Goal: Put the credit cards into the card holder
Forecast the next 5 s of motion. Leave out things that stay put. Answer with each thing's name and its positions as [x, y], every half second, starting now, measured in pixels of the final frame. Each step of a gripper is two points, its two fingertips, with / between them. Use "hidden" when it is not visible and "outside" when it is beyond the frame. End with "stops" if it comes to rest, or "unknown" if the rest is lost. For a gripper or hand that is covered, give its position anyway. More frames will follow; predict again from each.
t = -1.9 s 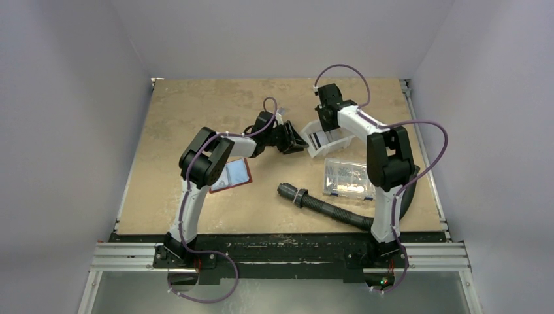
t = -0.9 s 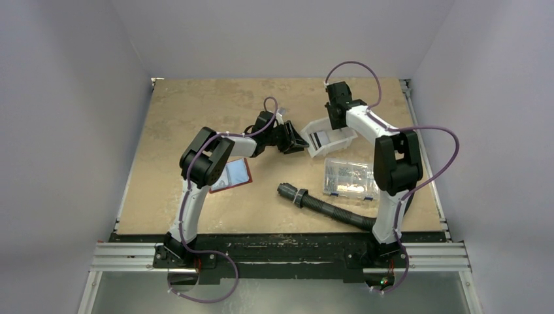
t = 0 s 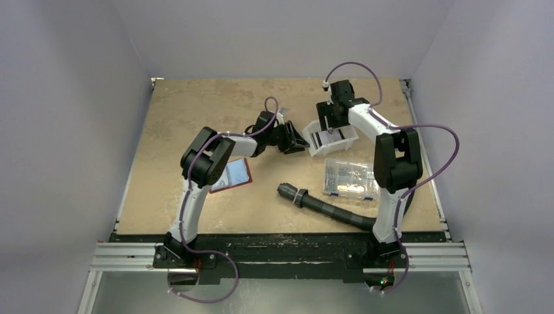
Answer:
pale credit card with black stripe: [322, 139] [324, 138] [329, 137] [334, 136] [335, 135] [335, 135] [336, 135] [337, 135] [337, 135] [338, 135] hidden
robot's left gripper: [305, 148]/[310, 145] [306, 148]/[310, 145] [306, 148]/[310, 145] [306, 148]/[310, 145] [306, 148]/[310, 145] [306, 148]/[310, 145] [306, 149]/[310, 146] [306, 149]/[310, 146] [306, 149]/[310, 146] [308, 149]/[313, 145] [324, 158]/[326, 156]
robot's right gripper: [323, 128]/[340, 124] [314, 136]/[332, 132] [323, 134]/[329, 133] [331, 129]/[331, 129] [328, 126]/[338, 124] [315, 138]/[335, 134] [328, 134]/[333, 133] [340, 126]/[340, 126] [338, 117]/[338, 117] [334, 119]/[340, 119] [313, 137]/[323, 136]

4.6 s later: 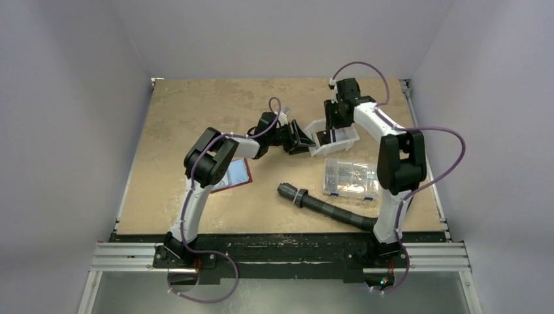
robot's left gripper: [311, 149]/[316, 145] [328, 160]/[330, 158] [315, 157]/[319, 152] [317, 152]/[319, 150] [316, 148]/[317, 145] stops
robot's right gripper: [326, 127]/[335, 126] [314, 136]/[326, 134] [320, 133]/[334, 126] [326, 130]/[337, 123] [328, 128]/[336, 122] [322, 128]/[332, 120] [326, 126]/[335, 118] [324, 126]/[333, 118] [325, 124]/[334, 118] [327, 121]/[335, 114] [320, 127]/[330, 118]

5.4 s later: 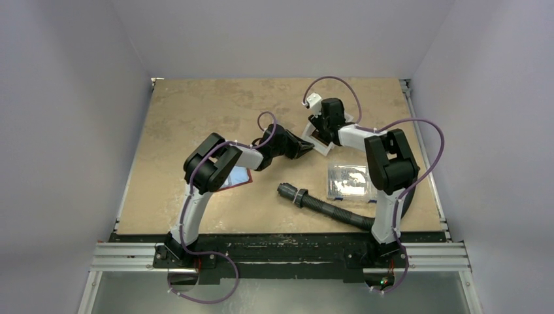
robot's right gripper: [325, 125]/[335, 117] [323, 126]/[334, 118] [315, 131]/[325, 123] [306, 135]/[318, 133] [317, 116]/[334, 117] [318, 133]/[334, 135] [311, 133]/[319, 137] [313, 134]/[315, 136] [312, 129]/[313, 130] [319, 128]/[329, 132] [322, 133]/[334, 138]

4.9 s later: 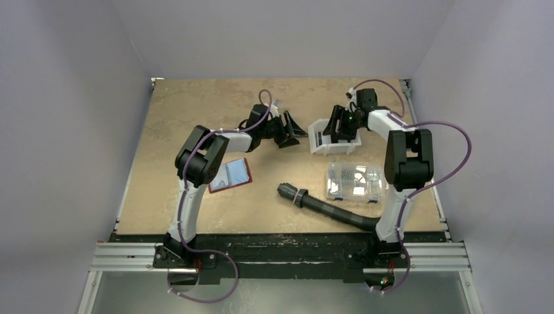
pale credit card with black stripe: [329, 138] [326, 138] [322, 137] [320, 136] [321, 136] [322, 136] [325, 134] [315, 130] [274, 131] [236, 173] [236, 172]
robot's left gripper: [300, 142]/[308, 135] [316, 144]/[318, 142] [313, 143]/[316, 141] [313, 143]/[316, 141] [314, 143]/[317, 141] [314, 143]/[317, 142] [314, 144]/[317, 142] [309, 148]/[320, 142] [240, 144]/[251, 139] [224, 164]/[224, 164] [221, 170]/[221, 170]
robot's right gripper: [323, 133]/[335, 137] [320, 134]/[330, 137] [319, 134]/[324, 136] [318, 131]/[321, 133] [314, 133]/[315, 135] [313, 133]/[317, 135] [321, 133]/[321, 133] [335, 116]/[335, 116] [280, 125]/[280, 125] [238, 170]/[238, 170] [238, 168]/[238, 168]

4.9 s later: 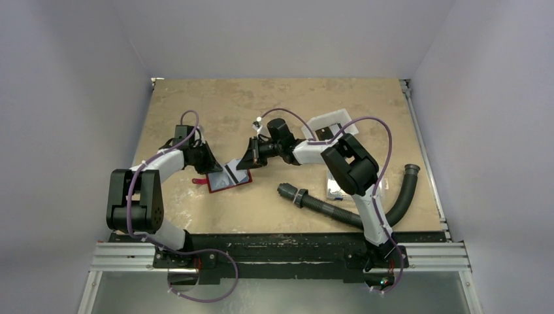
pale credit card with black stripe: [235, 172] [239, 175] [239, 176] [238, 175] [236, 174] [234, 174] [231, 172] [230, 172] [227, 173] [224, 172] [221, 172]
robot's left gripper: [221, 170]/[221, 170] [219, 170]/[219, 170] [218, 170]/[218, 170] [217, 170]/[217, 170] [217, 170]/[217, 170] [217, 170]/[217, 170] [216, 170]/[216, 170] [216, 170]/[216, 170] [206, 175]/[212, 171] [200, 181]/[200, 181] [204, 179]/[204, 179]
robot's right gripper: [238, 168]/[238, 168] [241, 170]/[241, 170] [240, 171]/[240, 171] [240, 170]/[240, 170] [239, 169]/[239, 169] [235, 170]/[235, 170] [233, 167]/[233, 167] [231, 168]/[231, 168] [228, 169]/[228, 169] [227, 169]/[227, 169] [215, 172]/[215, 172]

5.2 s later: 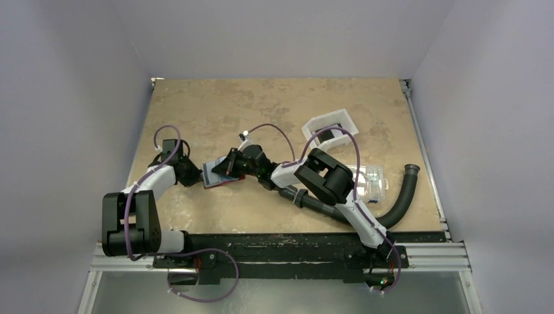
robot's left gripper: [204, 179]/[204, 179] [200, 179]/[201, 178] [208, 158]/[216, 153] [287, 145]/[292, 142] [311, 148]/[317, 145] [314, 148]/[319, 144] [316, 148]/[322, 144] [319, 144]/[323, 140] [317, 141]/[317, 141] stops
robot's right gripper: [212, 171]/[212, 171] [219, 179]/[230, 178] [269, 132]/[288, 125] [317, 125]/[336, 123] [324, 130]/[341, 130] [317, 135]/[325, 136] [320, 133]/[325, 134] [326, 129]/[330, 130] [333, 122]/[339, 123] [329, 137]/[347, 137] [321, 132]/[338, 129]

